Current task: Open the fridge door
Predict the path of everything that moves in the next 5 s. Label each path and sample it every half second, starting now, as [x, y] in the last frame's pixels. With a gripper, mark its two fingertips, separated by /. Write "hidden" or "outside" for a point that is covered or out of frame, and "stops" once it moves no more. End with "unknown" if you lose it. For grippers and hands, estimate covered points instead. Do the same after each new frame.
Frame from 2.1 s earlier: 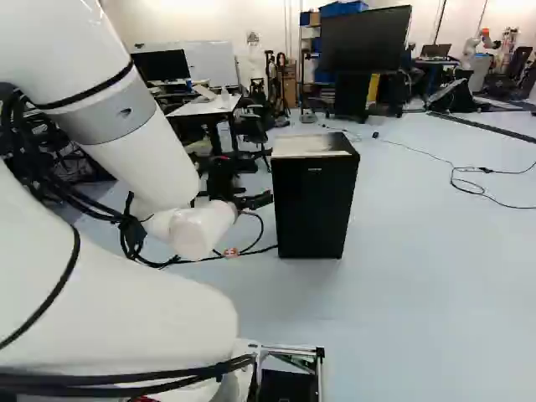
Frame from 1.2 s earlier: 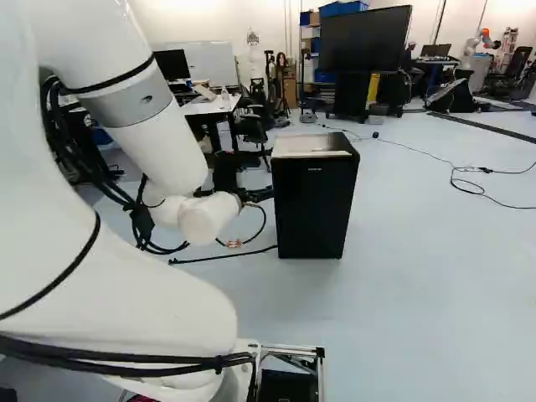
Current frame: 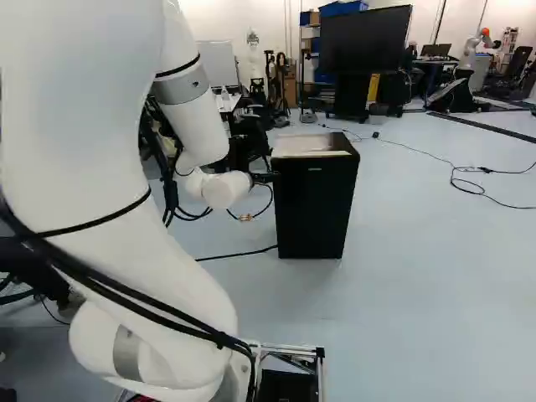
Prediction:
robot's right gripper: [243, 173]/[275, 174] [240, 168]/[271, 169] [237, 169]/[266, 171] [236, 172]/[263, 175] [240, 170]/[265, 175] [248, 173]/[272, 179] [256, 174]/[278, 183] [261, 171]/[283, 181] [263, 168]/[284, 179] [266, 166]/[287, 177] [268, 164]/[288, 174]

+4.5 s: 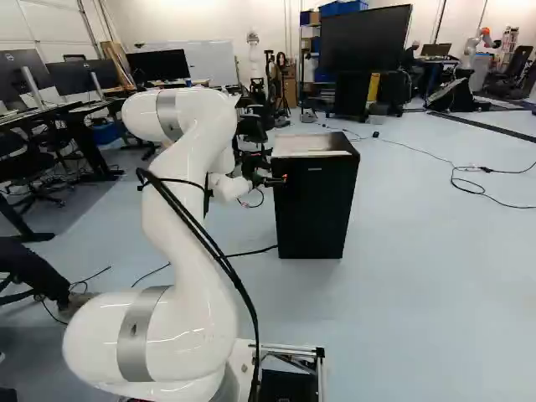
black mini fridge door: [313, 208] [313, 208] [313, 208] [314, 209] [314, 211] [315, 214] [317, 217] [318, 220] [322, 224] stops
robot's right gripper: [266, 166]/[287, 177] [268, 164]/[288, 174] [268, 161]/[289, 172] [271, 161]/[292, 172] [276, 165]/[297, 176] [276, 170]/[298, 182] [279, 176]/[301, 189] [284, 182]/[306, 197] [287, 188]/[311, 204] stops

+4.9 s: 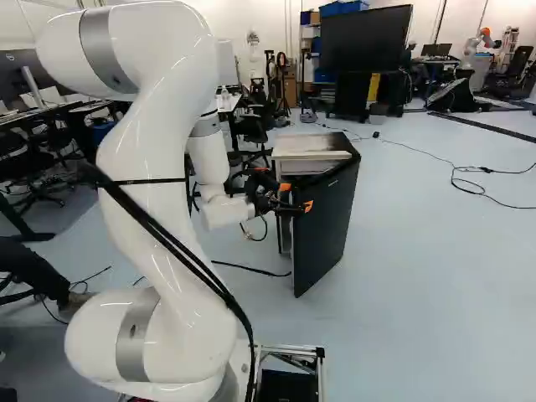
black mini fridge door: [323, 225] [327, 228] [330, 230] [336, 234] [346, 237] [357, 238] [367, 237] [376, 237] [380, 236] stops
robot's right gripper: [291, 188]/[314, 204] [298, 186]/[319, 204] [315, 188]/[334, 208] [336, 194]/[351, 219] [357, 201]/[367, 231] [375, 203]/[383, 234] [392, 204]/[399, 237] [411, 205]/[416, 240] [424, 206]/[427, 242] [408, 205]/[415, 240] [387, 196]/[398, 227]

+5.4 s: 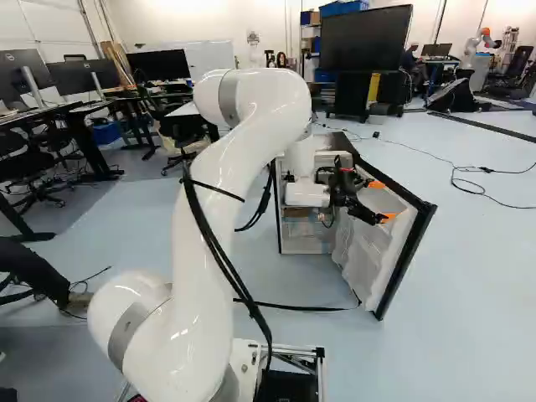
robot's right gripper: [385, 187]/[397, 217] [396, 183]/[407, 213] [415, 190]/[419, 223] [418, 190]/[422, 223] [404, 186]/[416, 217] [387, 182]/[406, 209] [366, 180]/[391, 202] [348, 180]/[377, 198] [344, 178]/[373, 196] [330, 174]/[360, 190] [306, 171]/[337, 183]

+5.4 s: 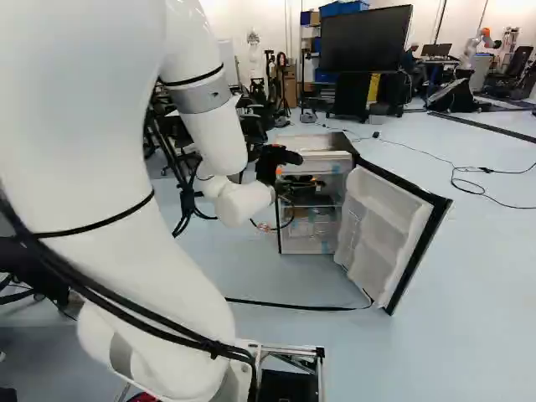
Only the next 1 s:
robot's right gripper: [281, 172]/[314, 181] [254, 179]/[289, 184] [238, 187]/[274, 189]

